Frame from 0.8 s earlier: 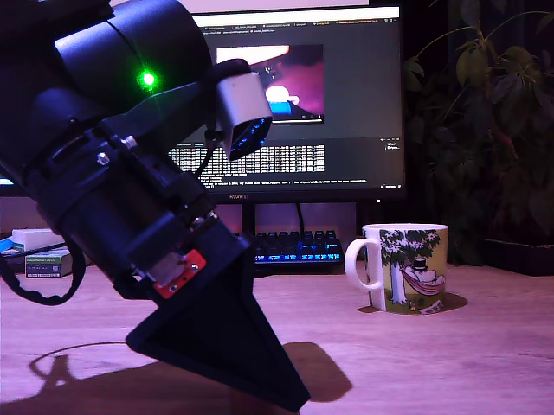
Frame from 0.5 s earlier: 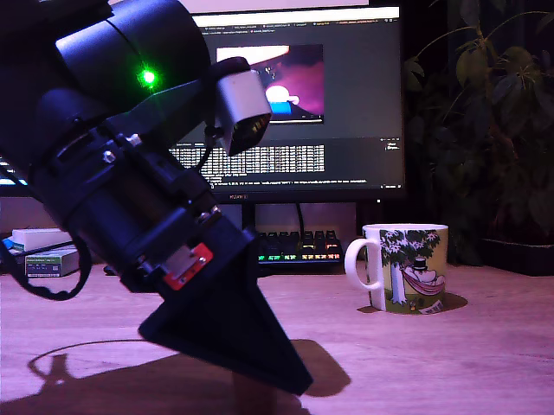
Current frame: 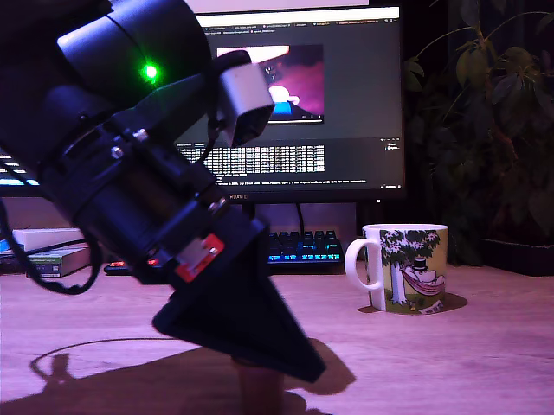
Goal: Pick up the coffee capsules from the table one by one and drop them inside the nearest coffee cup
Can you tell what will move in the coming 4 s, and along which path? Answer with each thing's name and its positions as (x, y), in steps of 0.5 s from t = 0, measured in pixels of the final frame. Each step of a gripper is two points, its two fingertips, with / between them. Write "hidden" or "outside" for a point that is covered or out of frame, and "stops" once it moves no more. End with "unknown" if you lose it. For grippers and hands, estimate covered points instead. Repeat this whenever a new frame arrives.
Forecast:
brown coffee capsule: (262, 374) (262, 374) (262, 374) (262, 374) (264, 373) (268, 371) (269, 346) (265, 287) (262, 229)
black robot gripper: (319, 374)/(310, 362) (294, 388)/(280, 360) (288, 395)/(274, 365) (282, 403)/(267, 371) (280, 401)/(265, 372) (280, 395)/(266, 369) (278, 364)/(265, 343) (272, 297)/(260, 284) (265, 230)/(255, 224)

